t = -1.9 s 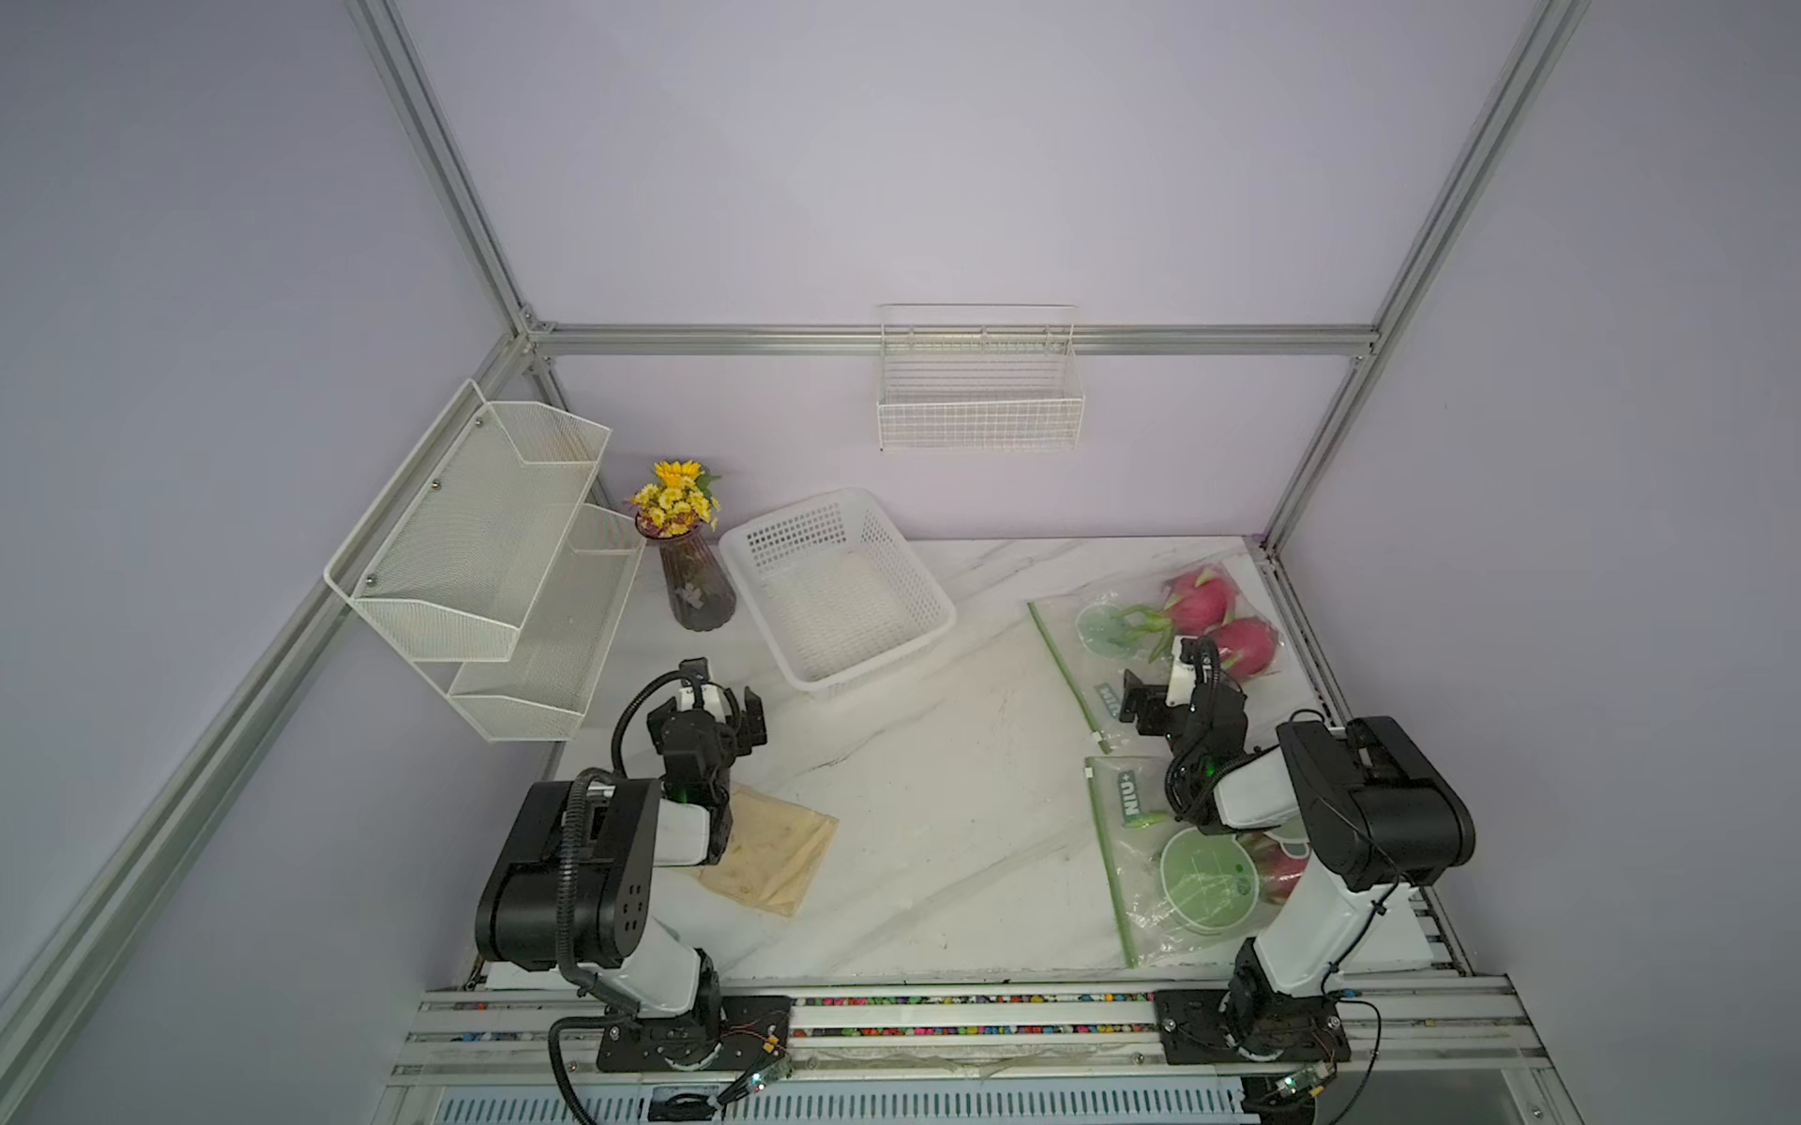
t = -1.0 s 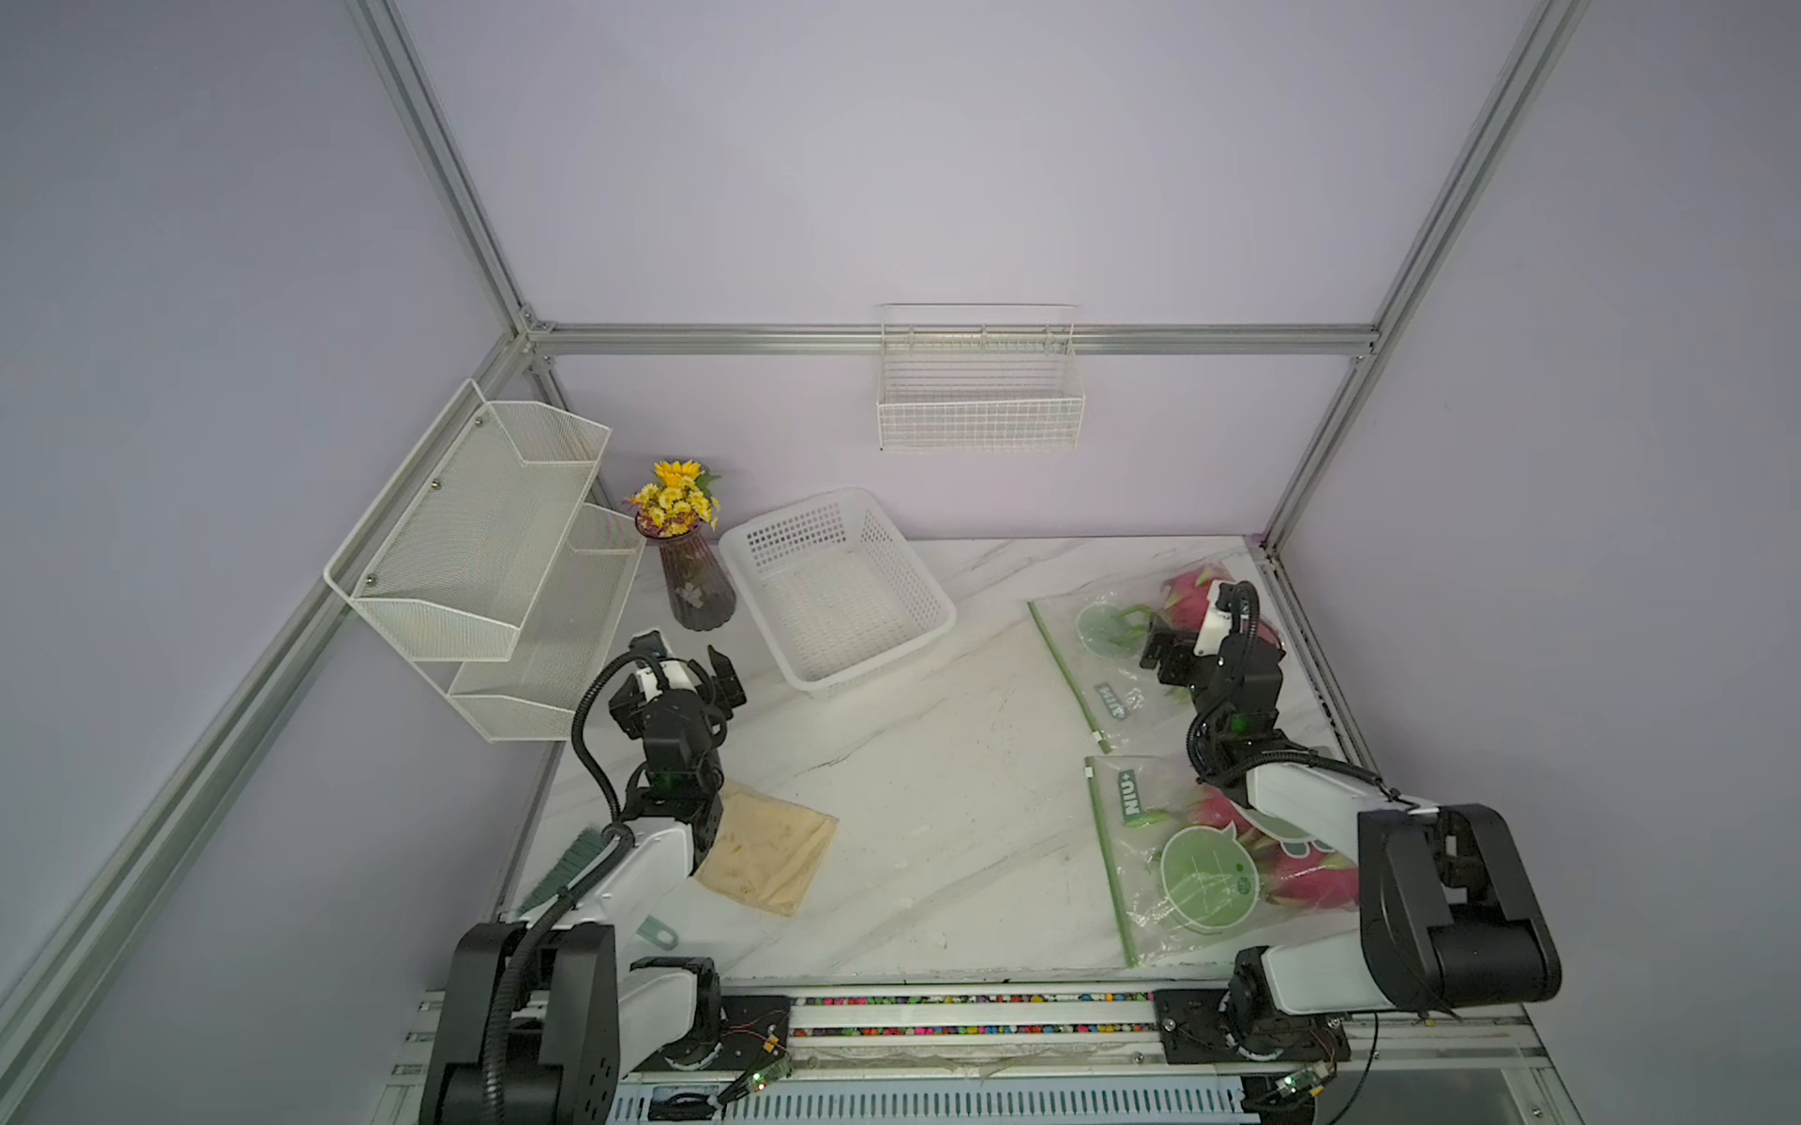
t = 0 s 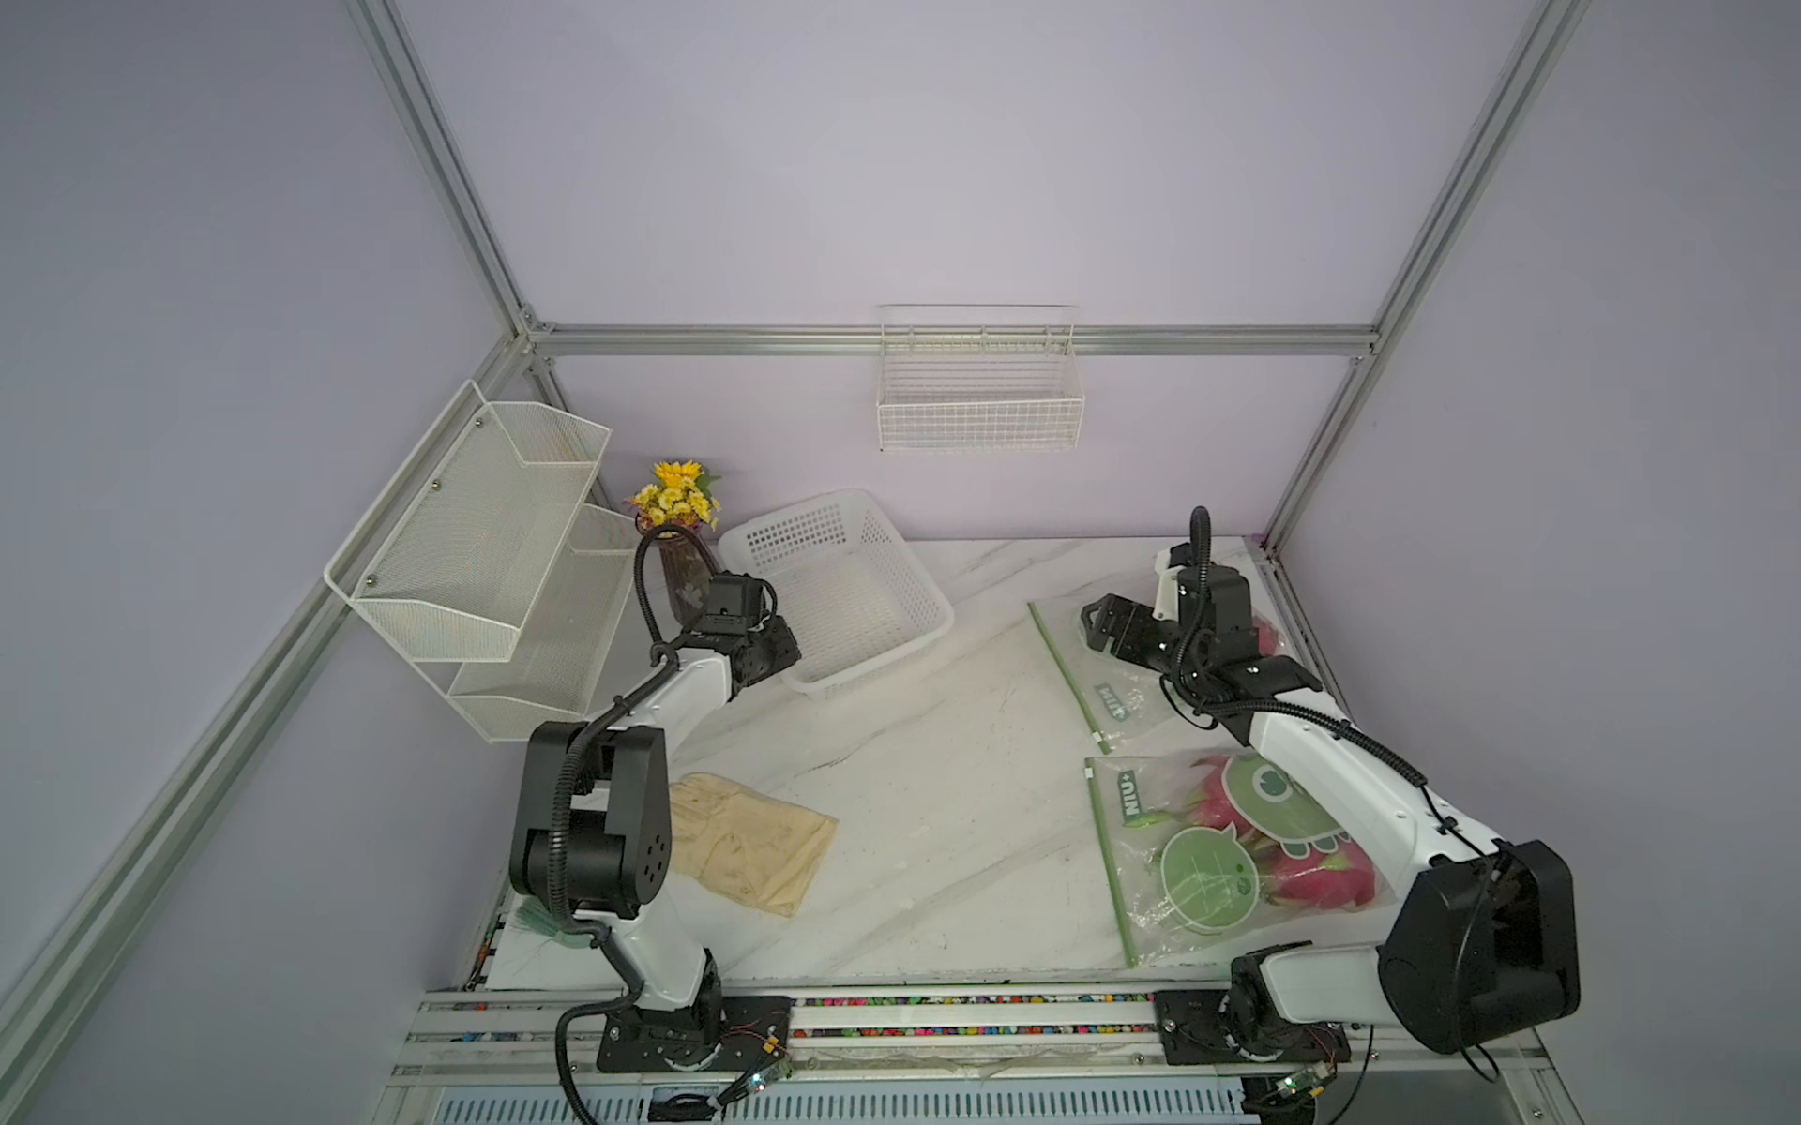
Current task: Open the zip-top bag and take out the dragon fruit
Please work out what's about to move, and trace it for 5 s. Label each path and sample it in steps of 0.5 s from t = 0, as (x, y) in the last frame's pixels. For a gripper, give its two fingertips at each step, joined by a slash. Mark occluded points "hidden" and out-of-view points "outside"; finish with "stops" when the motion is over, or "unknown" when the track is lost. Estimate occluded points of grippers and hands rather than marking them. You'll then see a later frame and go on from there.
clear zip-top bag with green zipper: (1154, 650) (1154, 650) (1154, 650) (1154, 650) (1155, 649) (1156, 638) (1154, 615) (1125, 595) (1089, 577) (1100, 624) (1107, 655)
pink dragon fruit: hidden hidden hidden (1193, 602) (1193, 602) (1191, 600) (1186, 594) (1135, 605) (1072, 619) (1100, 654) (1121, 679)
pink dragon fruit: (1238, 647) (1238, 647) (1238, 647) (1238, 647) (1238, 647) (1231, 643) (1214, 632) (1156, 636) (1089, 644) (1080, 684) (1078, 712)
robot's left gripper: (768, 655)/(785, 647) (776, 650)/(784, 647) (780, 632)/(788, 630) (760, 627)/(805, 621) (753, 590)/(808, 581) (763, 570)/(817, 563) (837, 577)/(888, 582) (975, 620)/(1024, 643) (1047, 626)/(1096, 664) (1044, 638)/(1091, 675) (1022, 642)/(1058, 671)
robot's right gripper: (1086, 610)/(1140, 630) (1082, 615)/(1139, 631) (1072, 623)/(1127, 634) (1042, 666)/(1094, 668) (1048, 668)/(1089, 667) (1072, 666)/(1073, 666) (1087, 599)/(1089, 599) (1112, 549)/(1114, 550) (1125, 525)/(1126, 527) (1123, 562)/(1124, 564) (1132, 560)/(1132, 562)

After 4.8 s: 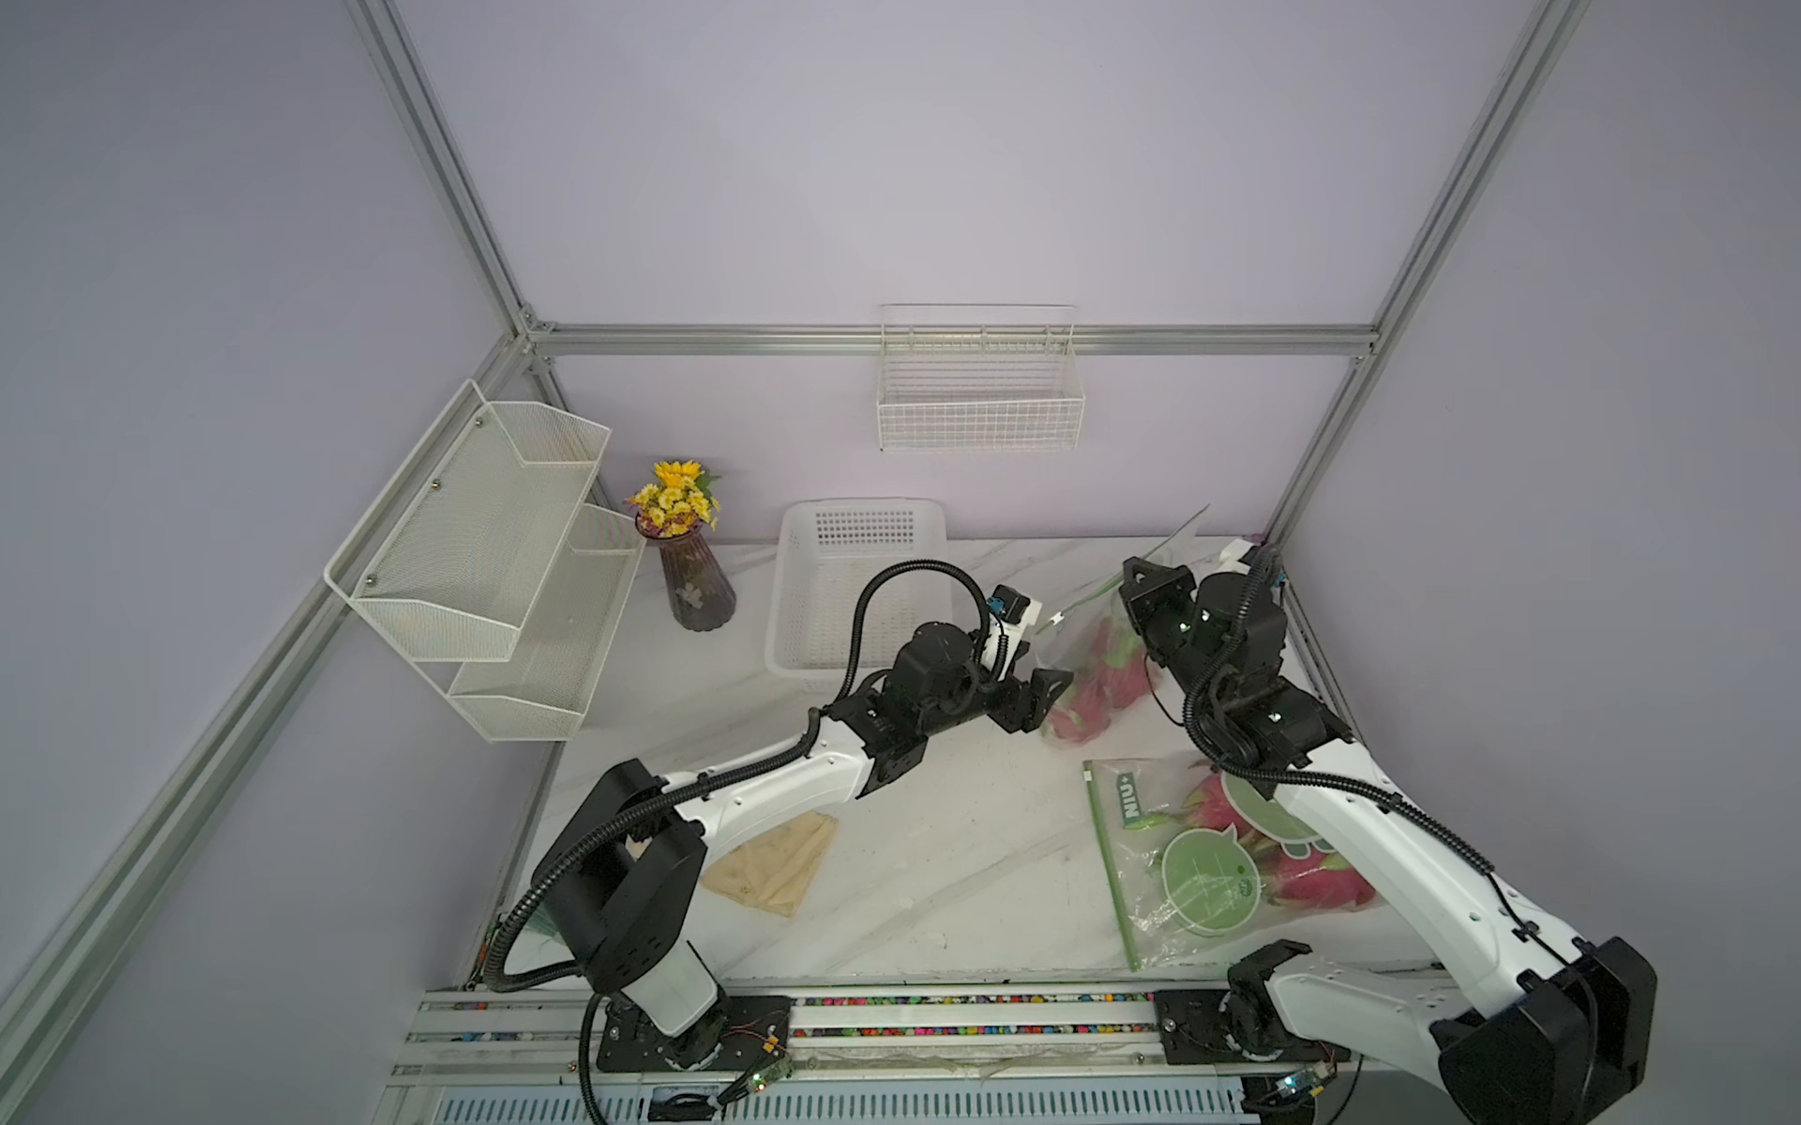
clear zip-top bag with green zipper: (1106, 652) (1109, 658) (1093, 657) (1079, 660) (1033, 669) (976, 682) (932, 699) (934, 704) (931, 706) (925, 710) (909, 714)
pink dragon fruit: (1117, 675) (1128, 684) (1108, 683) (1095, 687) (1047, 707) (988, 728) (947, 738) (951, 742) (951, 742) (947, 745) (935, 749)
pink dragon fruit: (1075, 709) (1082, 716) (1056, 714) (1041, 716) (989, 726) (924, 736) (874, 745) (879, 754) (881, 757) (877, 765) (863, 777)
robot's left gripper: (1029, 647)/(1071, 677) (1020, 636)/(1056, 672) (1023, 625)/(1052, 659) (1035, 635)/(1037, 638) (1033, 632)/(1035, 634) (988, 592)/(989, 594) (946, 635)/(948, 636) (950, 646)/(950, 648) (948, 644)/(949, 646) (937, 636)/(938, 637) (904, 627)/(905, 628)
robot's right gripper: (1131, 561)/(1131, 563) (1131, 561)/(1131, 562) (1128, 566)/(1128, 567) (1122, 570)/(1123, 572) (1117, 550)/(1129, 571) (1051, 549)/(1080, 531) (999, 621)/(1005, 589) (963, 634)/(964, 609) (960, 629)/(960, 622) (960, 633)/(960, 626) (995, 630)/(996, 624)

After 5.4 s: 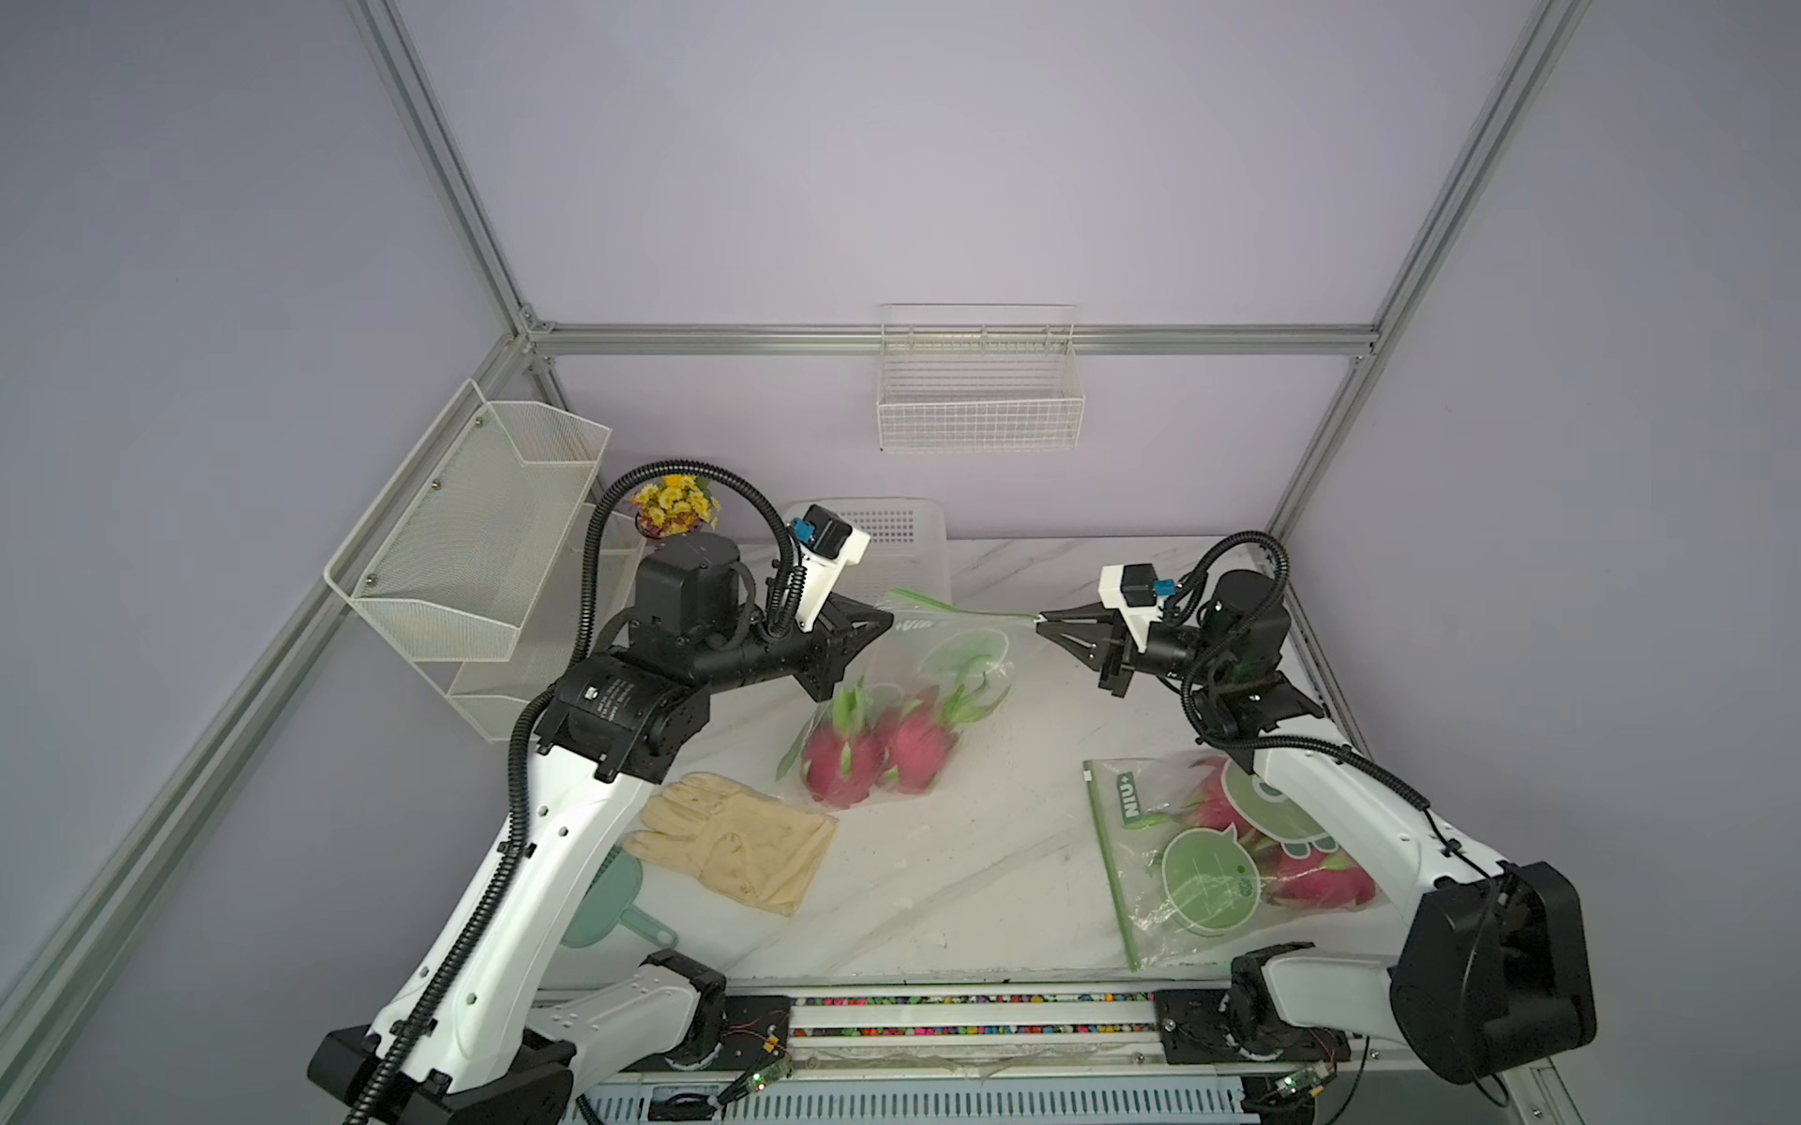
clear zip-top bag with green zipper: (900, 700) (896, 700) (960, 692) (979, 696) (998, 700) (1011, 704) (1007, 706) (1002, 690) (991, 661) stops
pink dragon fruit: (917, 742) (910, 744) (977, 726) (1003, 727) (1029, 728) (1050, 730) (1050, 737) (1035, 720) (1007, 683) (1005, 693) (1007, 672)
pink dragon fruit: (839, 759) (829, 761) (898, 742) (927, 745) (956, 747) (978, 749) (972, 751) (962, 734) (946, 703) (951, 721) (962, 714)
robot's left gripper: (888, 616)/(890, 618) (876, 606)/(878, 607) (907, 614)/(908, 615) (941, 639)/(945, 642) (907, 611)/(944, 643) (988, 603)/(1024, 648) (1001, 606)/(1025, 634) (998, 612)/(1000, 614) (1003, 580)/(1005, 581) (1014, 584)/(1016, 583) (1023, 571)/(1026, 570)
robot's right gripper: (1041, 626)/(1042, 620) (1065, 627)/(1067, 621) (1094, 606)/(1096, 600) (1105, 610)/(1109, 605) (1104, 613)/(1107, 608) (1094, 622)/(1097, 617) (1091, 630)/(1093, 624) (1091, 631)/(1093, 626) (1134, 550)/(1157, 541) (1060, 604)/(1079, 615) (1031, 628)/(1052, 641)

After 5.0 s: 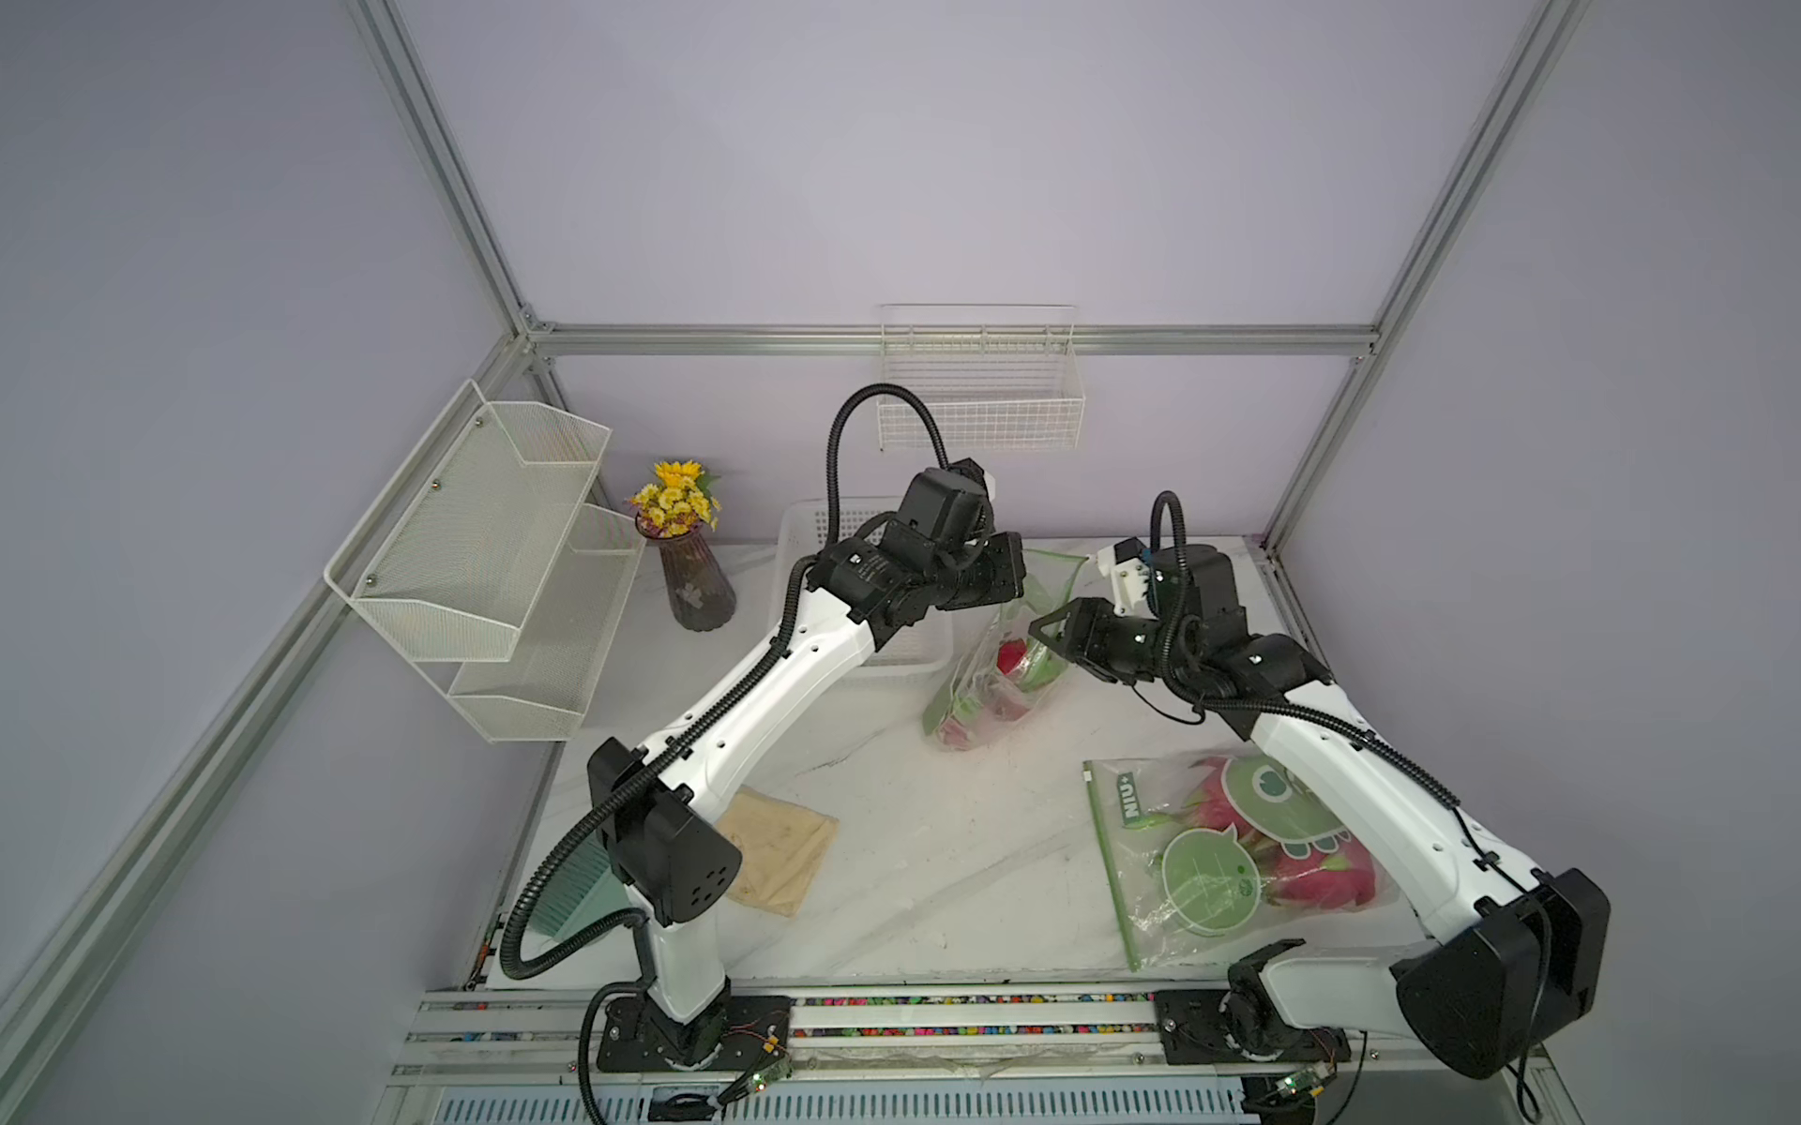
clear zip-top bag with green zipper: (1002, 658) (1030, 659) (1054, 668) (1037, 678) (1034, 685) (1031, 692) (1030, 696) (1031, 698) (1032, 700) (1021, 700) (1001, 699)
pink dragon fruit: (1007, 672) (1049, 672) (1088, 679) (1064, 687) (1058, 688) (1052, 689) (1050, 689) (1051, 691) (1054, 694) (1040, 696) (1013, 696)
pink dragon fruit: (962, 714) (1011, 719) (1073, 740) (1060, 749) (1058, 750) (1056, 751) (1055, 753) (1056, 755) (1058, 759) (1043, 760) (1015, 762)
robot's left gripper: (1023, 571)/(1026, 570) (1007, 558)/(1009, 557) (966, 600)/(967, 599) (943, 601)/(969, 599) (1006, 611)/(1028, 614) (998, 650)/(1021, 653) (982, 659)/(1013, 666) (984, 669)/(1017, 678) (995, 676)/(1009, 679) (1010, 673)/(1012, 674) (1019, 645)/(1021, 645)
robot's right gripper: (1031, 628)/(1052, 641) (1076, 600)/(1078, 600) (1074, 600)/(1076, 600) (1055, 609)/(1057, 610) (1037, 610)/(1039, 610) (1025, 616)/(1027, 617) (1019, 615)/(1021, 615) (1011, 621)/(1012, 621) (1009, 623)/(1010, 623) (1016, 622)/(1017, 622) (1024, 612)/(1026, 612)

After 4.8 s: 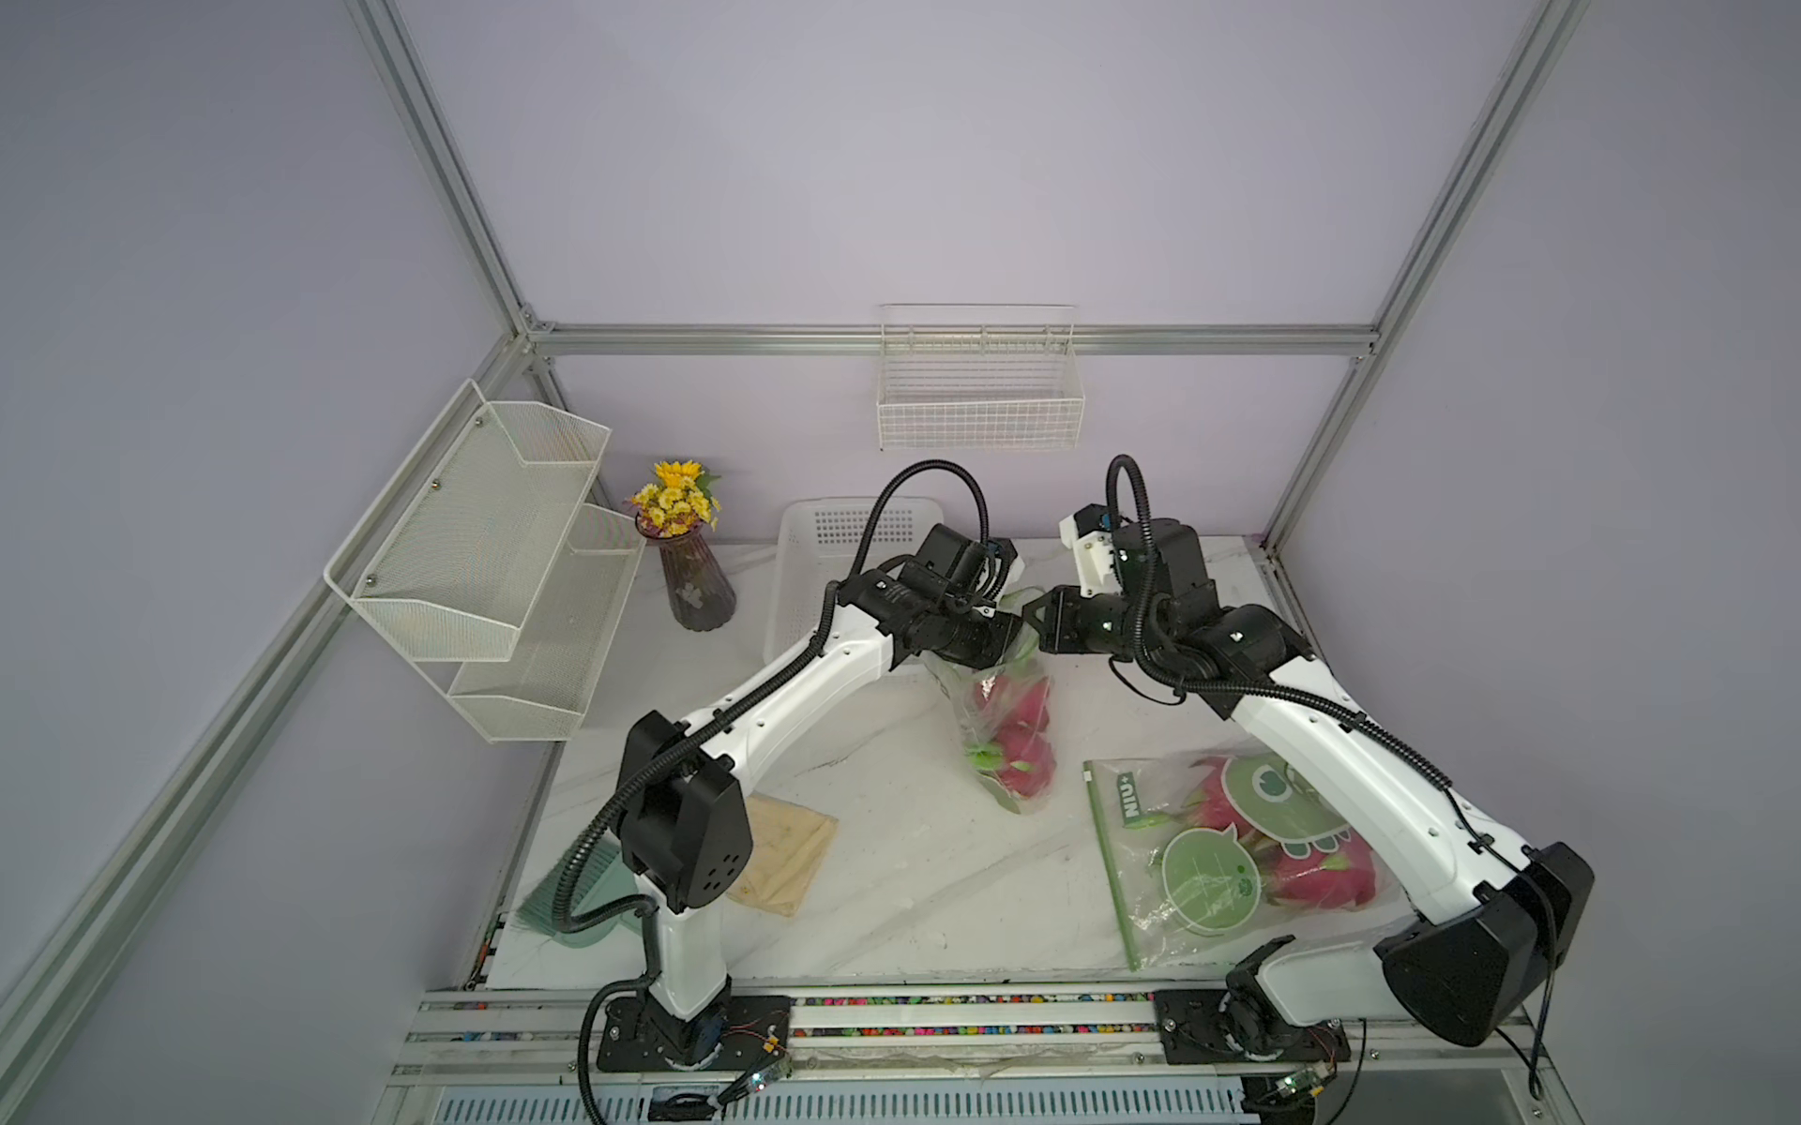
clear zip-top bag with green zipper: (1002, 700) (999, 695) (989, 692) (983, 670) (982, 667) (972, 654) (961, 655) (954, 647) (988, 641) stops
pink dragon fruit: (1016, 697) (1008, 693) (993, 682) (983, 649) (985, 629) (985, 605) (985, 592) (1005, 574) (996, 560) (961, 505) (881, 488)
pink dragon fruit: (1019, 762) (1009, 762) (1005, 757) (978, 737) (971, 727) (954, 706) (937, 708) (923, 706) (979, 700) stops
robot's left gripper: (1018, 653)/(1020, 653) (1017, 642)/(1019, 643) (1004, 625)/(1005, 625) (988, 588)/(991, 589) (994, 560)/(996, 561) (983, 530)/(985, 531) (984, 513)/(987, 514) (1003, 490)/(1005, 491) (996, 464)/(998, 464) (965, 406)/(967, 407) (867, 400)/(869, 400)

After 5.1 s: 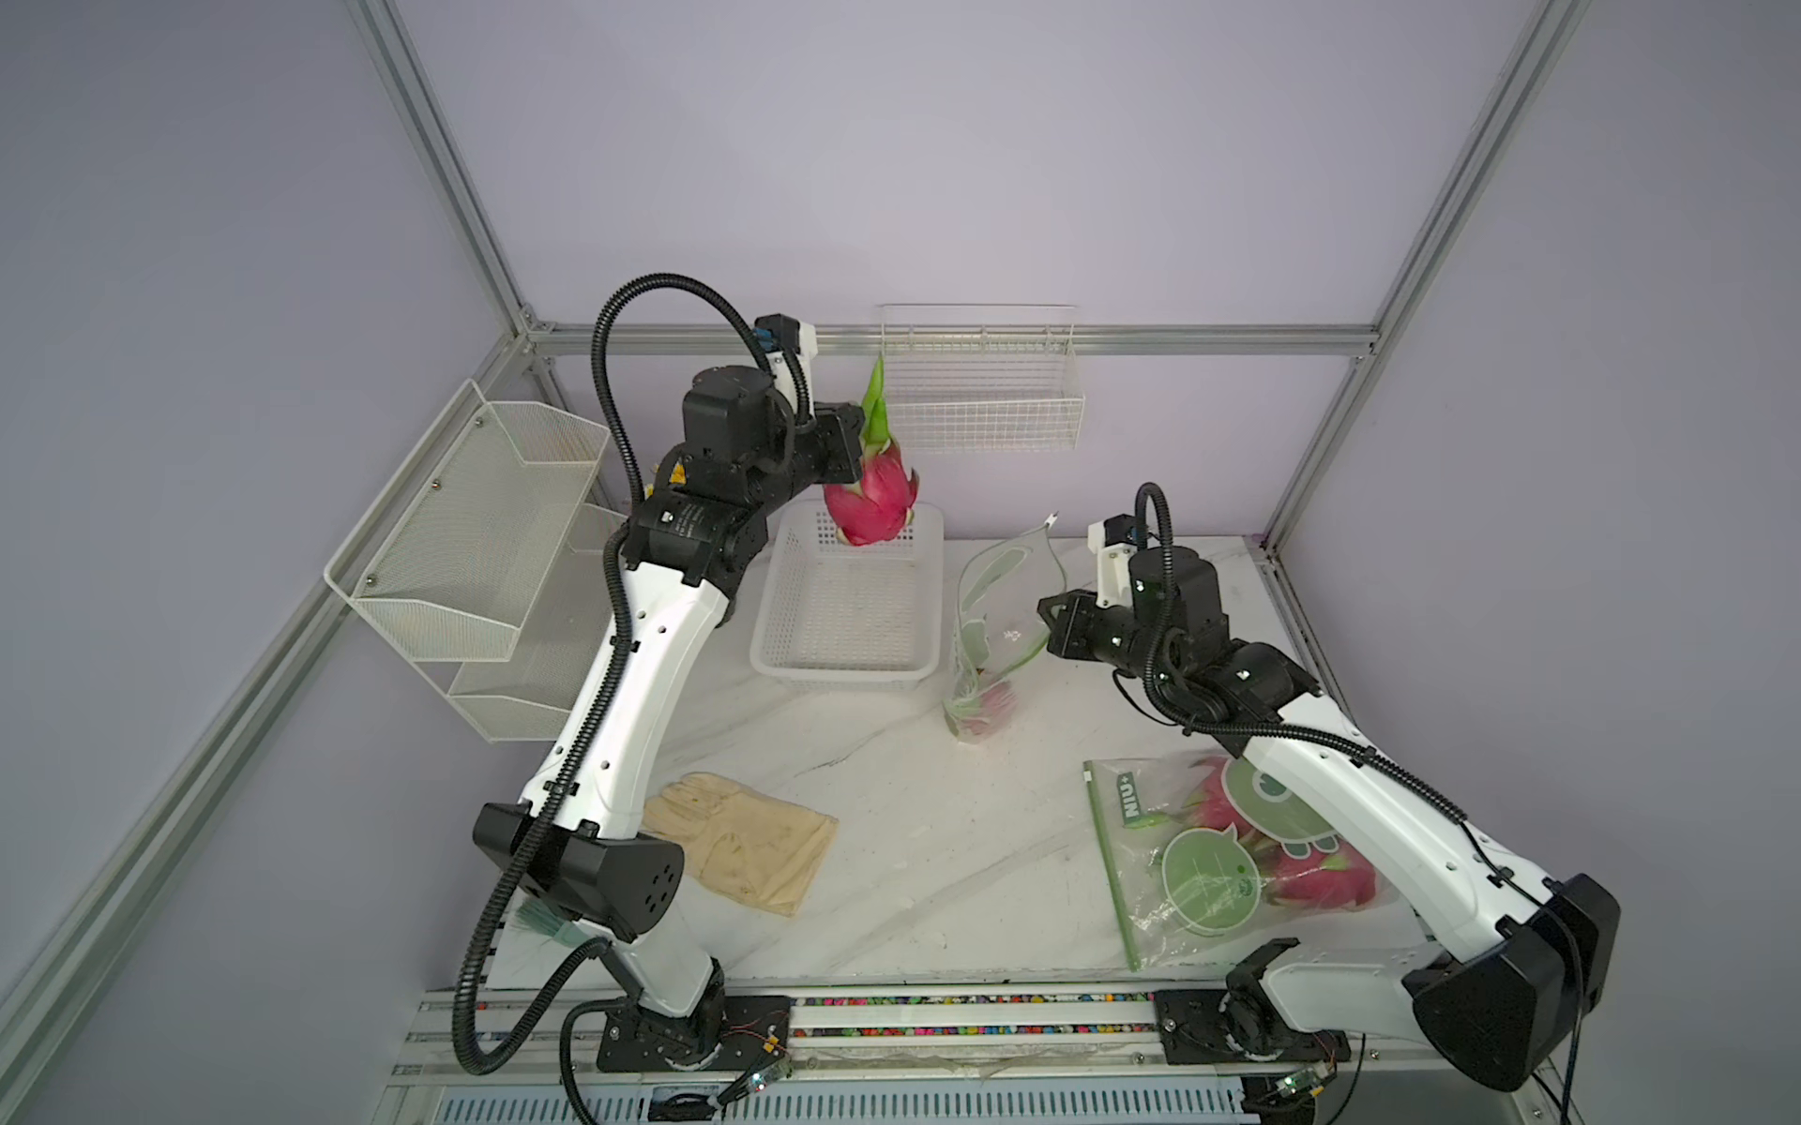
clear zip-top bag with green zipper: (999, 633) (1005, 633) (1013, 635) (1021, 641) (1019, 646) (1020, 647) (1020, 647) (1018, 647) (1016, 648) (1013, 649) (1015, 665)
pink dragon fruit: (870, 487) (816, 534) (827, 547) (827, 554) (824, 554) (838, 576) (857, 605) stops
pink dragon fruit: (979, 703) (985, 706) (1006, 708) (1036, 716) stops
robot's left gripper: (860, 413)/(861, 413) (813, 478)/(815, 477) (821, 515)/(822, 514) (817, 503)/(818, 502) (797, 503)/(812, 495) (785, 493)/(810, 482) (787, 472)/(814, 462) (887, 501)/(916, 502) (988, 581)/(1013, 589) (987, 635)/(1008, 637) (986, 675)/(1007, 677)

